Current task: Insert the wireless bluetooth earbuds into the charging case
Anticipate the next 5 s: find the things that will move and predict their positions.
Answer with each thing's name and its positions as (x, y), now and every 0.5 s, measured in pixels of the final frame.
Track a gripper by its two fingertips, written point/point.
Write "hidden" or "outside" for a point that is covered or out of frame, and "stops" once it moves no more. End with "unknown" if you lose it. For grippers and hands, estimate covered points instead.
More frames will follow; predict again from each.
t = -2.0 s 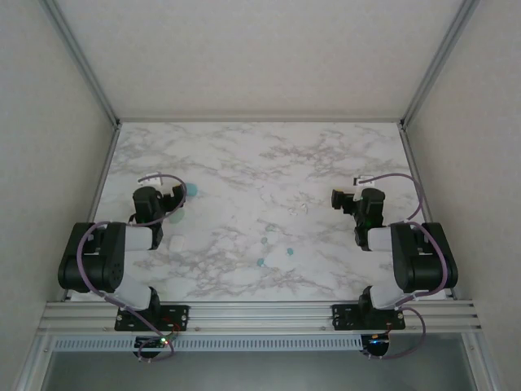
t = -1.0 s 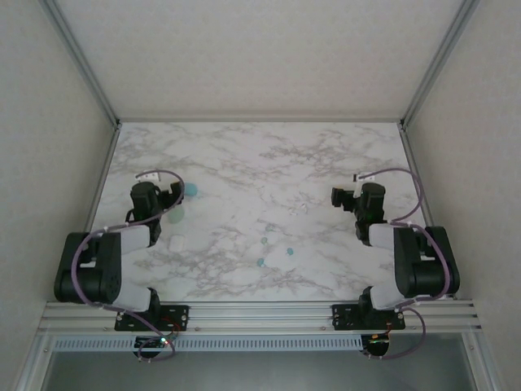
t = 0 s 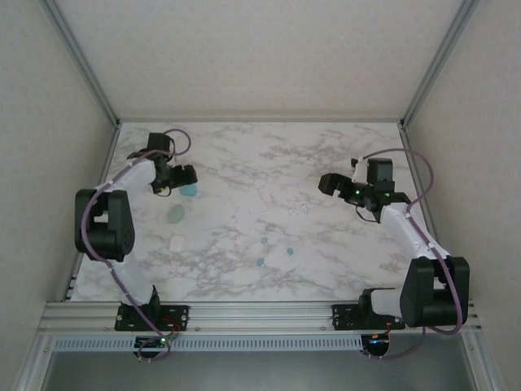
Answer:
blue charging case: (188, 190) (188, 190) (203, 193) (218, 196) (250, 202) (263, 204) (263, 204) (263, 204) hidden (263, 204) (263, 203)
robot's left gripper: (168, 187)/(192, 181) (178, 187)/(200, 186) (183, 189)/(199, 189) (212, 194)/(226, 197) (256, 201)/(270, 205) (252, 199)/(276, 205) (207, 170)/(239, 170) (162, 185)/(192, 176) (169, 187)/(198, 179) stops
robot's right gripper: (320, 184)/(340, 192) (320, 191)/(341, 200) (322, 191)/(343, 201) (322, 196)/(344, 206) (323, 199)/(345, 209) (322, 200)/(343, 209) (288, 191)/(303, 186) (263, 209)/(270, 195) (258, 210)/(264, 198) stops

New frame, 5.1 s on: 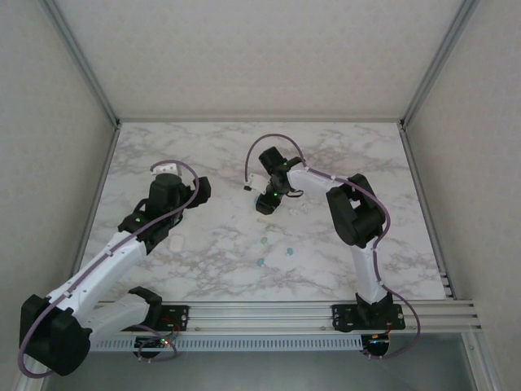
blue charging case: (263, 203) (263, 203) (263, 192) (262, 181) (264, 177) (265, 173) (267, 169) (269, 165) (269, 163) (269, 161) (267, 159)
robot's left gripper: (171, 188)/(201, 180) (173, 188)/(201, 178) (174, 188)/(201, 178) (207, 176)/(225, 167) (245, 170)/(258, 167) (257, 173)/(264, 171) (260, 170)/(265, 169) (262, 162)/(264, 159) (262, 161)/(264, 157) (262, 159)/(263, 155) (242, 157)/(256, 155)
robot's right gripper: (259, 211)/(263, 201) (258, 211)/(262, 201) (258, 211)/(262, 202) (256, 192)/(260, 181) (257, 185)/(262, 173) (256, 183)/(262, 171) (257, 183)/(264, 170) (270, 181)/(278, 164) (268, 176)/(276, 159) (266, 170)/(271, 158) (266, 167)/(269, 156)

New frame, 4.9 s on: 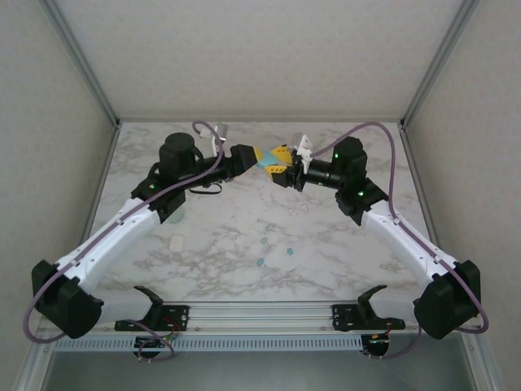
blue charging case: (268, 159) (265, 162) (264, 166) (263, 164) (263, 165) (263, 166) (263, 166) (262, 165) (263, 165) (260, 159) (252, 153)
robot's left gripper: (251, 162)/(262, 154) (241, 159)/(253, 176) (255, 163)/(261, 177) (260, 164)/(264, 176) (260, 169)/(263, 177) (259, 168)/(262, 176) (259, 167)/(261, 176) (259, 166)/(262, 175) (261, 170)/(264, 178) (257, 165)/(261, 172) (248, 158)/(253, 164)
robot's right gripper: (265, 169)/(269, 158) (268, 172)/(268, 162) (267, 175)/(267, 165) (266, 175)/(266, 165) (266, 176)/(266, 166) (267, 176)/(269, 162) (270, 179)/(273, 162) (268, 176)/(271, 159) (266, 160)/(273, 147) (268, 153)/(275, 142) (297, 175)/(306, 176)

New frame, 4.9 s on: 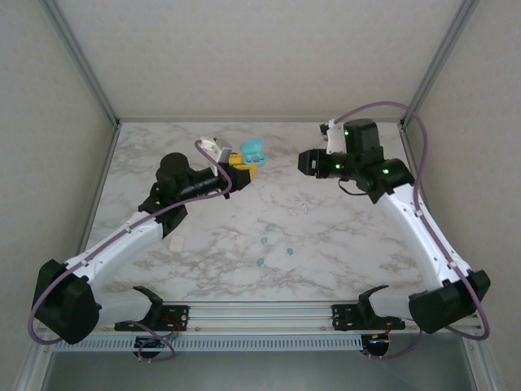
blue charging case: (253, 153) (249, 152) (245, 152) (245, 152) (245, 152) (244, 152) (241, 152) (239, 152) (239, 152) (239, 152) (229, 146)
blue earbud: (290, 251) (290, 251) (290, 251) (286, 250) (282, 249) (281, 249) (281, 248) (281, 248) (282, 248) (279, 233) (269, 204)
robot's left gripper: (250, 159)/(255, 165) (242, 155)/(248, 161) (242, 157)/(247, 163) (242, 158)/(247, 164) (242, 159)/(247, 165) (241, 158)/(247, 164) (237, 157)/(243, 163) (237, 158)/(243, 165) (237, 159)/(243, 165) (236, 159)/(242, 165) (225, 153)/(232, 158)
robot's right gripper: (296, 162)/(306, 162) (291, 242)/(299, 244) (284, 250)/(294, 253) (281, 253)/(290, 256) (277, 250)/(286, 253) (275, 243)/(285, 245) (275, 247)/(285, 248) (274, 249)/(282, 250) (277, 249)/(283, 249) (272, 239)/(277, 240) (266, 199)/(267, 201)

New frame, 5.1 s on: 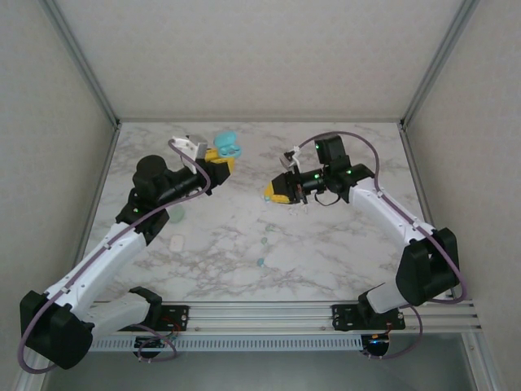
blue charging case: (227, 145) (239, 154) (247, 159) (249, 160) (250, 159) (249, 159) (249, 158) (245, 156) (235, 154) (226, 152) (224, 152)
blue earbud: (267, 198) (263, 177) (259, 164) (258, 164) (257, 164) (256, 164) (255, 163) (250, 162) (242, 159) (233, 156) (231, 156)
robot's left gripper: (224, 152)/(231, 157) (236, 161)/(242, 168) (243, 166)/(248, 173) (246, 164)/(251, 172) (247, 165)/(252, 173) (247, 165)/(252, 172) (247, 164)/(252, 172) (242, 160)/(247, 167) (225, 155)/(232, 162) (221, 157)/(228, 164) (221, 157)/(228, 164)
robot's right gripper: (265, 195)/(266, 198) (262, 169)/(264, 170) (257, 159)/(259, 160) (255, 160)/(257, 160) (254, 160)/(257, 161) (254, 159)/(257, 160) (254, 156)/(260, 158) (277, 155)/(285, 156) (276, 234)/(284, 236) (258, 260)/(269, 260) (253, 261)/(263, 262)

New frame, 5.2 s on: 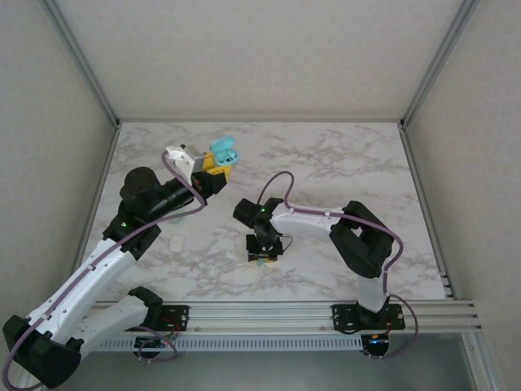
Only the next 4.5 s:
blue charging case: (224, 152) (225, 152) (226, 153) (226, 153) (236, 158) (246, 162) (253, 164) stops
blue earbud: (231, 156) (232, 156) (232, 157) (233, 158) (241, 164) (250, 168) (258, 170) (259, 171) hidden hidden
blue earbud: (260, 262) (260, 255) (260, 248) (260, 241) (266, 199) (267, 172) (258, 169) (251, 169) stops
robot's left gripper: (221, 157)/(228, 164) (222, 160)/(229, 167) (222, 160)/(229, 167) (222, 160)/(229, 166) (229, 166)/(236, 171) (242, 167)/(248, 173) (250, 169)/(255, 176) stops
robot's right gripper: (253, 263)/(263, 263) (255, 263)/(263, 263) (258, 263)/(263, 263) (255, 240)/(260, 241) (268, 190)/(271, 193) (267, 165)/(269, 167) (256, 164)/(258, 165) (249, 164)/(252, 165) stops

